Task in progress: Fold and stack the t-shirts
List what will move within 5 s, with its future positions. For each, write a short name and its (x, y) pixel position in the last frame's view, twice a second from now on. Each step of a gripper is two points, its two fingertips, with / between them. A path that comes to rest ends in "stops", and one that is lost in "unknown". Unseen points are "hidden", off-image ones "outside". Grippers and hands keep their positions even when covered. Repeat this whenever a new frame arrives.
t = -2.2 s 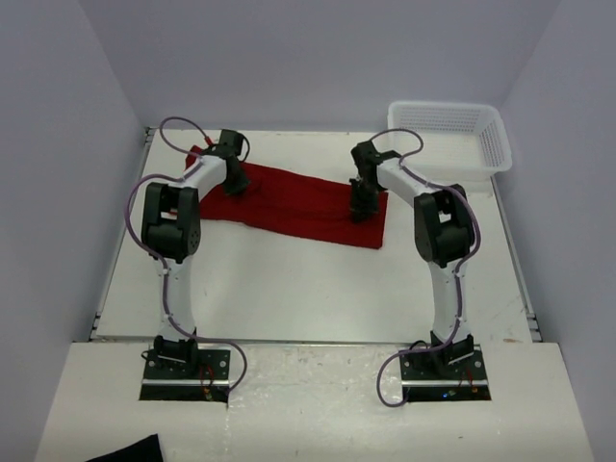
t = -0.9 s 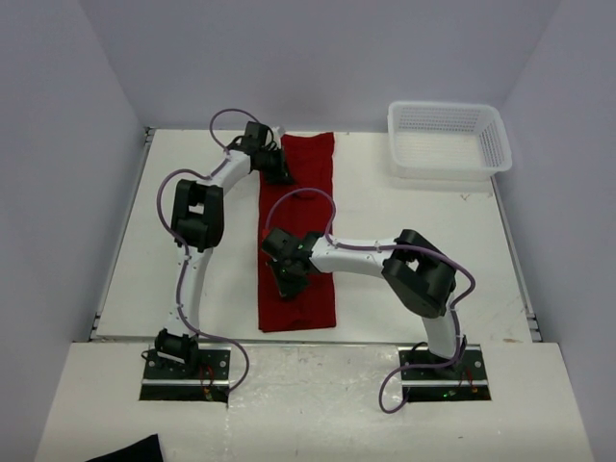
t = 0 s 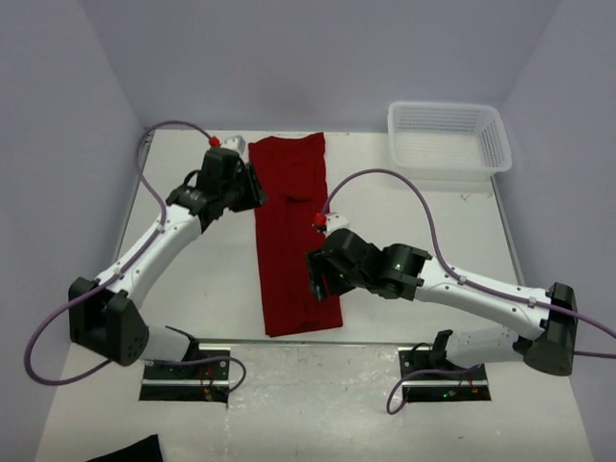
red t-shirt: (295, 235) (295, 235) (295, 235) (295, 236) (295, 237) (295, 238) (295, 239) (295, 240) (294, 237) (292, 222) (291, 207)
robot's left gripper: (257, 200)/(267, 198) (257, 275)/(264, 273) (260, 309)/(270, 307) (269, 327)/(278, 326) (274, 328)/(282, 328) (276, 328)/(276, 328) (263, 327)/(263, 327) (261, 328)/(261, 328) (260, 328)/(260, 328) (255, 282)/(255, 282) (252, 232)/(252, 232)
robot's right gripper: (311, 286)/(332, 277) (333, 295)/(353, 292) (333, 305)/(351, 303) (327, 310)/(344, 310) (330, 312)/(345, 313) (338, 320)/(338, 320) (344, 320)/(344, 320) (341, 324)/(341, 324) (341, 322)/(341, 322) (328, 272)/(328, 272) (326, 230)/(326, 230)

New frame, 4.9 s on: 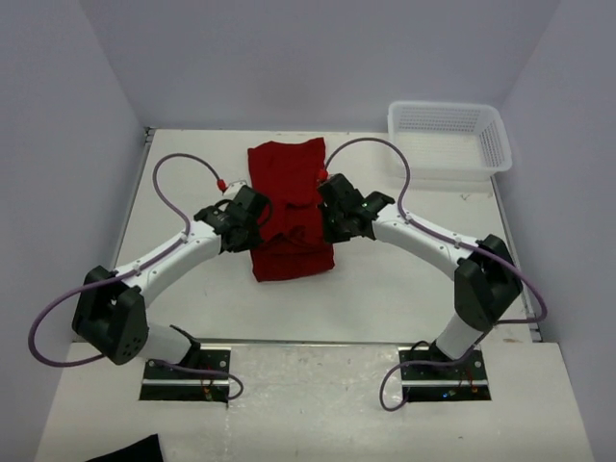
red t-shirt: (291, 209) (291, 204) (291, 202) (291, 202) (291, 202) (290, 204) (288, 220) (296, 237) (300, 242) stops
robot's left gripper: (251, 243)/(251, 243) (259, 215)/(259, 215) (237, 190)/(258, 187) (294, 222)/(294, 222) (311, 222)/(311, 222) (310, 225)/(310, 225) (305, 244)/(305, 244) (311, 261)/(311, 261) (309, 249)/(309, 249) (287, 229)/(298, 230) (258, 273)/(271, 273)
robot's right gripper: (327, 239)/(327, 239) (327, 219)/(327, 219) (320, 187)/(337, 183) (316, 217)/(316, 217) (314, 248)/(314, 248) (316, 250)/(316, 250) (317, 266)/(317, 266) (310, 292)/(310, 292) (317, 295)/(319, 295) (319, 277)/(346, 271) (331, 311)/(354, 311)

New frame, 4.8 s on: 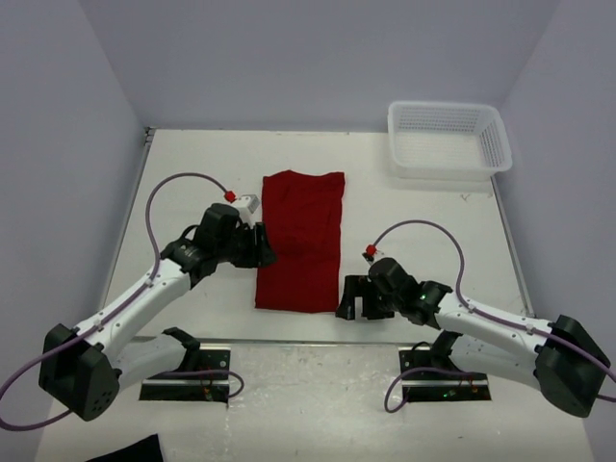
robot's left gripper: (263, 257)/(276, 258) (257, 283)/(269, 282) (252, 282)/(265, 279) (247, 287)/(261, 283) (247, 300)/(265, 295) (254, 304)/(270, 299) (255, 305)/(267, 301) (264, 306)/(265, 305) (259, 308)/(259, 308) stops
robot's right gripper: (336, 313)/(362, 312) (327, 307)/(345, 309) (322, 302)/(333, 305) (331, 306)/(331, 306) (329, 305)/(329, 305) (329, 305)/(329, 305) (329, 306)/(329, 306) (329, 306)/(329, 306) (330, 305)/(330, 305) (334, 306)/(334, 306) (336, 310)/(336, 310)

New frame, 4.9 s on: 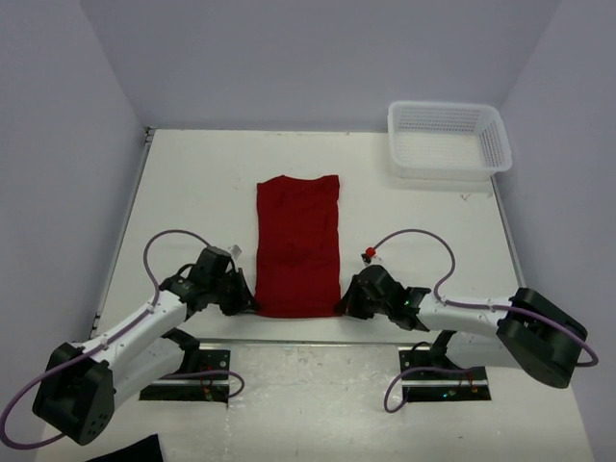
red t-shirt: (298, 247) (300, 246) (301, 238) (301, 219) (302, 204) (305, 188) (305, 188) (301, 202) (294, 237) (290, 246) (293, 235)
robot's left gripper: (259, 308)/(259, 308) (259, 308)/(259, 308) (261, 290)/(261, 290) (271, 234)/(271, 234) (268, 199)/(268, 199) (276, 174)/(276, 174) (275, 173)/(275, 173) (272, 216)/(272, 216) (253, 261)/(253, 261) (251, 269)/(251, 269) (259, 213)/(259, 213)
robot's right gripper: (336, 309)/(336, 309) (338, 304)/(338, 304) (339, 285)/(339, 285) (339, 231)/(339, 231) (334, 194)/(334, 194) (335, 172)/(335, 172) (337, 183)/(337, 183) (339, 231)/(339, 231) (335, 280)/(335, 280) (331, 282)/(331, 282) (330, 214)/(330, 214)

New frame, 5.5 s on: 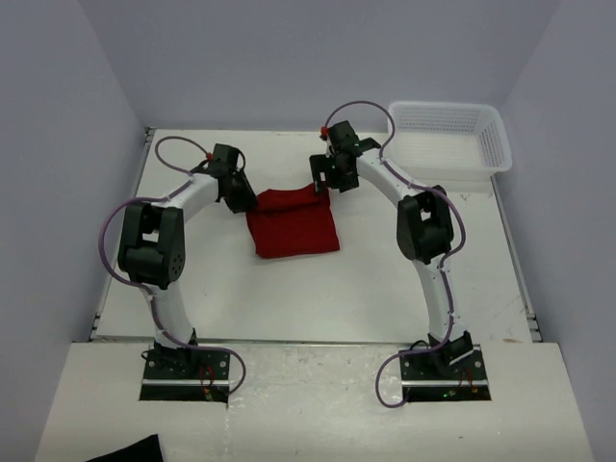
red t-shirt: (292, 222) (292, 222) (292, 222) (291, 223) (290, 225) (290, 230) (291, 232) (291, 232) (291, 234) (289, 238) (286, 244)
robot's left gripper: (250, 209)/(257, 204) (252, 175)/(269, 169) (295, 210)/(295, 210) (312, 201)/(312, 201) (302, 178)/(302, 178) (287, 171)/(287, 171) (302, 198)/(302, 198) (291, 236)/(291, 236) (282, 253)/(282, 253) (277, 261)/(277, 261) (272, 261)/(272, 261)
robot's right gripper: (316, 194)/(339, 191) (334, 184)/(349, 181) (302, 220)/(302, 220) (299, 241)/(299, 241) (296, 251)/(296, 251) (299, 253)/(299, 253) (296, 214)/(296, 214) (310, 228)/(310, 228) (310, 216)/(310, 216) (319, 207)/(319, 207) (336, 204)/(336, 204)

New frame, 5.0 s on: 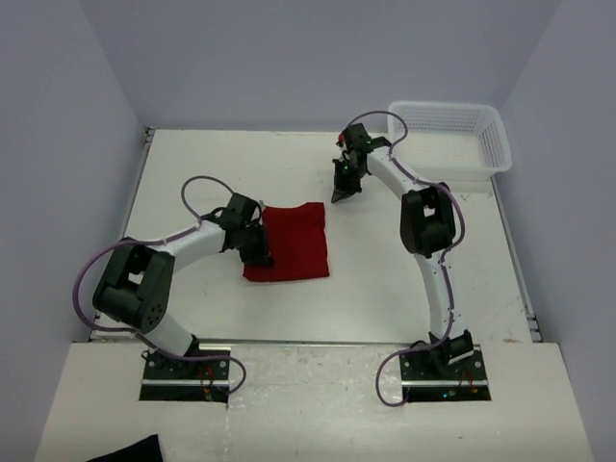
robot's left gripper: (273, 263)/(273, 263) (267, 250)/(267, 250) (256, 270)/(256, 270) (255, 279)/(255, 279) (250, 238)/(250, 238) (258, 225)/(258, 225) (257, 220)/(257, 220) (245, 205)/(245, 205) (250, 248)/(250, 248) (253, 259)/(253, 259) (250, 257)/(256, 255)
robot's right gripper: (333, 201)/(333, 201) (327, 201)/(327, 201) (308, 241)/(308, 241) (310, 250)/(310, 250) (310, 251)/(310, 251) (312, 252)/(312, 252) (310, 255)/(310, 255) (307, 237)/(307, 237) (303, 230)/(303, 230) (323, 218)/(323, 218) (324, 218)/(324, 218)

